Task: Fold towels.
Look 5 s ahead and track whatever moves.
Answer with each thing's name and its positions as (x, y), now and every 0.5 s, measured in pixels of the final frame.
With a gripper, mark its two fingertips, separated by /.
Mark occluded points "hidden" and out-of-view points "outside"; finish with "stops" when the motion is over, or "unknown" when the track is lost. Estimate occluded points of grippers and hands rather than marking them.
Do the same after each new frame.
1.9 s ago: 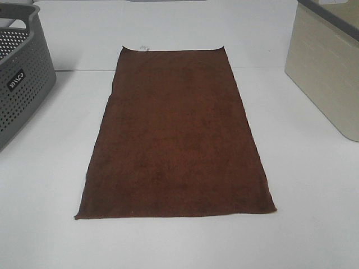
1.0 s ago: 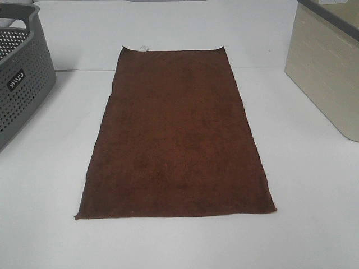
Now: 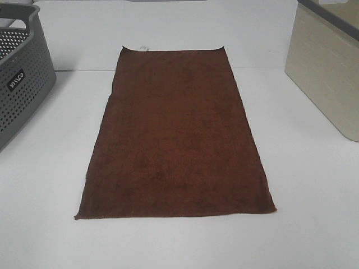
brown towel: (175, 140) (175, 140) (175, 140) (175, 140) (175, 140) (175, 140) (175, 140) (175, 140) (175, 140) (175, 143) (175, 157)
left gripper: outside outside outside outside outside outside outside (86, 178)/(59, 194) (99, 175)/(80, 188) (116, 177)/(107, 184) (101, 200)/(94, 206)
right gripper: outside outside outside outside outside (338, 175)/(358, 193) (315, 173)/(339, 191) (279, 171)/(310, 186) (249, 173)/(279, 184) (231, 182)/(255, 188) (249, 207)/(265, 212)

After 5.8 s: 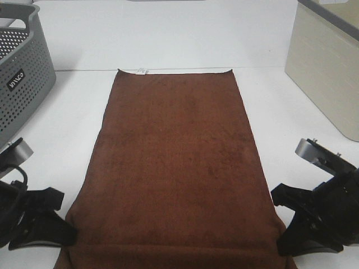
brown towel: (176, 180) (176, 176) (174, 134) (174, 124) (175, 114) (175, 108) stops
left gripper: (76, 237)/(73, 241) (79, 224)/(75, 228) (99, 138)/(95, 141) (109, 111)/(105, 114) (119, 83)/(115, 86) (131, 63)/(117, 69) (136, 68)/(104, 78) (121, 89)/(85, 100) (108, 105)/(69, 116) (113, 116)/(78, 127) (120, 120)/(105, 125)
right gripper: (278, 247)/(282, 251) (272, 219)/(276, 223) (245, 124)/(248, 128) (237, 104)/(241, 107) (230, 83)/(234, 85) (222, 70)/(236, 73) (219, 76)/(252, 81) (227, 87)/(263, 97) (228, 104)/(265, 117) (225, 117)/(259, 127) (229, 121)/(244, 124)

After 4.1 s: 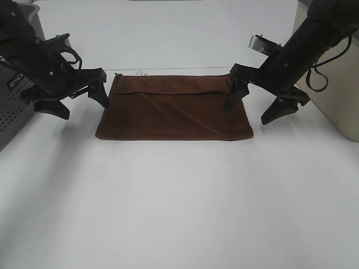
brown towel: (175, 109) (175, 109) (175, 109) (176, 119) (176, 127) (176, 129) (175, 128) (174, 126) (174, 127) (174, 127) (172, 128)
left gripper: (107, 106)/(68, 117) (115, 118)/(83, 130) (122, 120)/(113, 123) (112, 130)/(107, 132) (105, 134)/(101, 135) (102, 129)/(98, 131) (101, 119)/(97, 120) (113, 110)/(94, 117) (119, 112)/(86, 123) (116, 122)/(93, 129) (108, 124)/(102, 126)
right gripper: (226, 109)/(263, 122) (225, 119)/(257, 129) (231, 122)/(239, 123) (241, 136)/(247, 136) (248, 141)/(252, 142) (251, 133)/(254, 134) (249, 121)/(253, 122) (236, 116)/(254, 121) (228, 114)/(264, 123) (227, 111)/(268, 122) (227, 111)/(268, 122)

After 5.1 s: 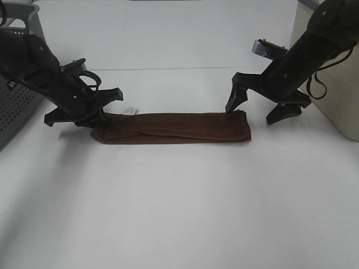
brown towel: (171, 128) (144, 119) (168, 119) (176, 124) (176, 124) (181, 125) (185, 126) stops
left gripper: (107, 124)/(103, 126) (89, 83)/(85, 85) (169, 80)/(164, 82) (217, 79)/(187, 92) (162, 39)/(130, 51) (149, 37)/(117, 49) (139, 47)/(105, 55) (113, 36)/(74, 39) (58, 23)/(23, 26) outside outside
right gripper: (227, 111)/(268, 122) (228, 108)/(269, 118) (230, 90)/(273, 102) (229, 91)/(272, 104) (166, 83)/(201, 106) (164, 95)/(196, 122) (180, 99)/(214, 124) (213, 91)/(258, 108) (276, 90)/(328, 102) outside outside

